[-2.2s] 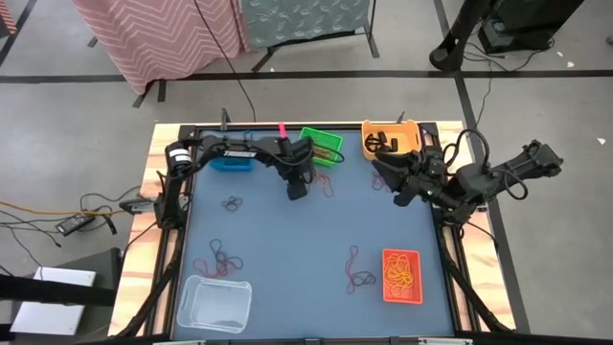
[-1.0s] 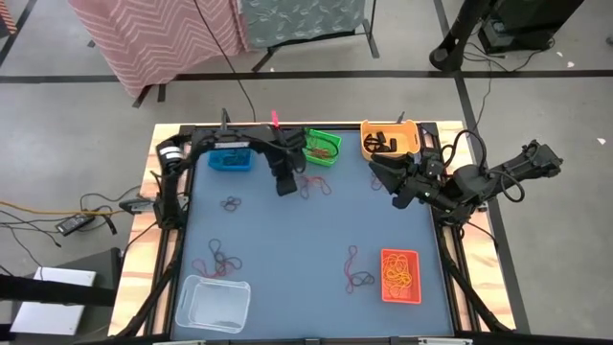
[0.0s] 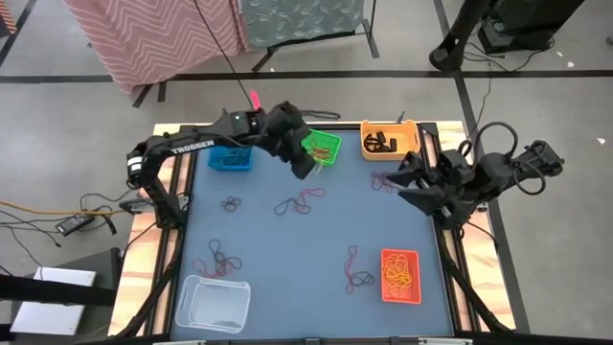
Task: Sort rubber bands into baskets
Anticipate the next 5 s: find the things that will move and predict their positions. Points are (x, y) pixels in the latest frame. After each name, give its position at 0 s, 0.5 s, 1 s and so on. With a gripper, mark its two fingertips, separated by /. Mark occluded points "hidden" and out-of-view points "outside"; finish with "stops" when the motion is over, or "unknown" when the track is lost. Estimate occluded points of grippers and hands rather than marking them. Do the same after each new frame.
yellow rubber band: (318, 166) hidden (389, 258) (402, 262) (400, 267) (398, 273) stops
robot's left gripper: (311, 161)/(311, 161) (340, 203)/(340, 203) (386, 247)/(386, 248) (403, 252)/(403, 252) (409, 262)/(409, 263) (403, 276)/(402, 288) (366, 243)/(365, 254) (297, 212)/(299, 224) (226, 195)/(234, 203) (226, 198)/(234, 206) (231, 203)/(232, 205)
robot's right gripper: (398, 192)/(387, 176) (413, 204)/(397, 189) (409, 182)/(398, 167) (406, 178)/(397, 163) (406, 177)/(396, 163) (405, 178)/(396, 163) (404, 180)/(395, 165) (400, 186)/(391, 170) (386, 185)/(381, 170) (379, 189)/(374, 175) (377, 190)/(372, 176)

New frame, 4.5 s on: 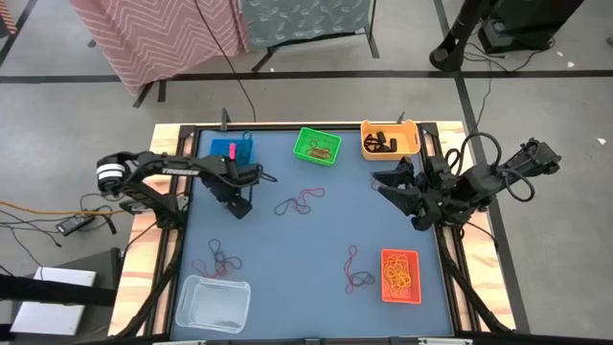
robot's left gripper: (226, 198)/(234, 206) (231, 203)/(232, 205) (248, 214)/(248, 214) (203, 315)/(203, 315) (205, 302)/(205, 307) (224, 262)/(225, 279) (224, 239)/(222, 255) (222, 240)/(219, 255) (219, 240)/(218, 251) (241, 235)/(241, 235) (232, 216)/(232, 216)
robot's right gripper: (379, 189)/(374, 175) (377, 190)/(372, 176) (376, 193)/(371, 179) (374, 196)/(369, 182) (374, 196)/(369, 182) (374, 199)/(369, 184) stops

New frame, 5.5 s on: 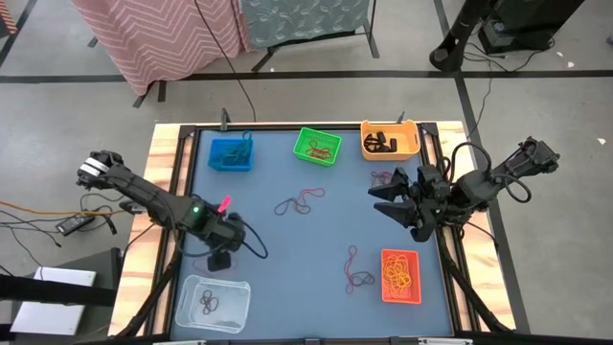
black rubber band: hidden hidden (233, 251) hidden (231, 246) (235, 245) hidden hidden hidden (222, 309) (225, 308)
robot's left gripper: (226, 244)/(226, 244) (234, 234)/(235, 240) (240, 224)/(242, 235) (243, 232)/(244, 242) (243, 233)/(243, 235) (253, 221)/(253, 221) (253, 224)/(253, 224) (221, 308)/(221, 308) (219, 298)/(219, 298) (215, 304)/(215, 309) (242, 246)/(241, 264)
robot's right gripper: (374, 206)/(369, 192) (374, 205)/(369, 191) (374, 205)/(368, 191) (367, 211)/(362, 196) stops

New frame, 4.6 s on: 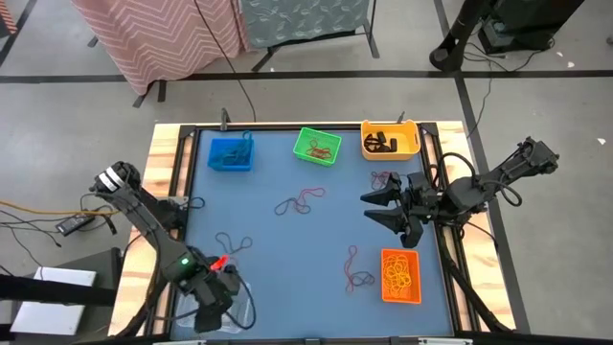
black rubber band: (233, 243) hidden (233, 244) (235, 244) hidden hidden hidden hidden (229, 302) stops
robot's left gripper: (217, 300)/(217, 309) (244, 241)/(244, 259) (244, 233)/(245, 250) (250, 237)/(250, 238) (287, 225)/(287, 225) (250, 284)/(250, 284) (219, 312)/(219, 312) (224, 299)/(225, 309) (219, 315)/(214, 335) (232, 292)/(229, 314) (288, 215)/(291, 233)
robot's right gripper: (365, 213)/(361, 198) (365, 212)/(361, 198) (364, 210)/(361, 196) (364, 210)/(361, 196) (364, 205)/(361, 191) (355, 218)/(352, 203) (351, 230)/(345, 215) (352, 228)/(346, 213) (353, 227)/(347, 212) (354, 226)/(348, 211) (358, 214)/(351, 198)

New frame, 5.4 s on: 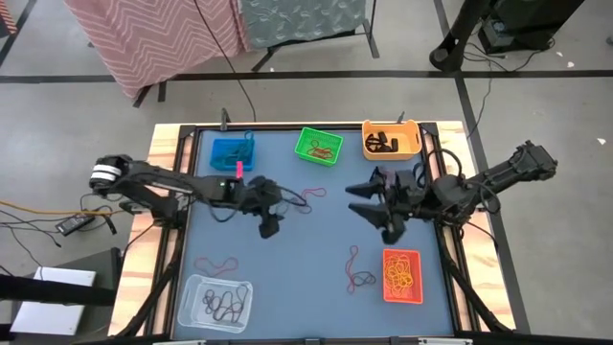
black rubber band: (293, 206) (293, 206) (287, 199) (283, 190) (282, 185) hidden hidden hidden hidden (225, 311) (225, 311)
robot's left gripper: (279, 203)/(284, 218) (283, 202)/(286, 216) (280, 205)/(280, 205) (270, 185)/(270, 185) (269, 184)/(269, 184) (276, 202)/(276, 202) (235, 291)/(235, 291) (214, 321)/(214, 321) (217, 307)/(221, 318) (258, 220)/(264, 239) (295, 203)/(300, 216)
robot's right gripper: (350, 206)/(346, 190) (339, 163)/(344, 151) (336, 160)/(341, 147) (338, 156)/(344, 142) (347, 149)/(352, 135) (346, 154)/(350, 138) (346, 155)/(350, 140) (345, 156)/(350, 140) (345, 156)/(349, 140) (350, 149)/(355, 135) (373, 203)/(383, 197)

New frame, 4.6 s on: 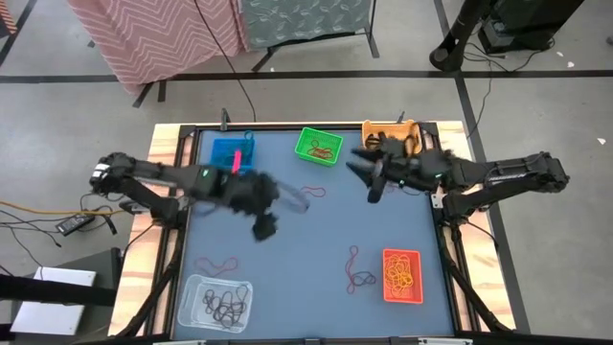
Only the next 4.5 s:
black rubber band: (394, 187) (394, 187) (394, 187) (394, 187) (394, 187) hidden (359, 198) (323, 234) (268, 265) (232, 292)
robot's left gripper: (270, 202)/(276, 219) (298, 204)/(303, 215) (289, 178)/(294, 190) (287, 170)/(292, 181) (289, 165)/(293, 175) (279, 129)/(278, 140) (275, 124)/(274, 134) (289, 166)/(287, 174) (285, 181)/(284, 194) (285, 178)/(285, 191)
robot's right gripper: (346, 160)/(352, 147) (380, 202)/(391, 196) (392, 208)/(402, 201) (393, 194)/(402, 187) (399, 195)/(401, 193) (403, 188)/(403, 188) (387, 194)/(387, 194) (328, 225)/(328, 225) (269, 258)/(269, 258) (233, 292)/(233, 292)

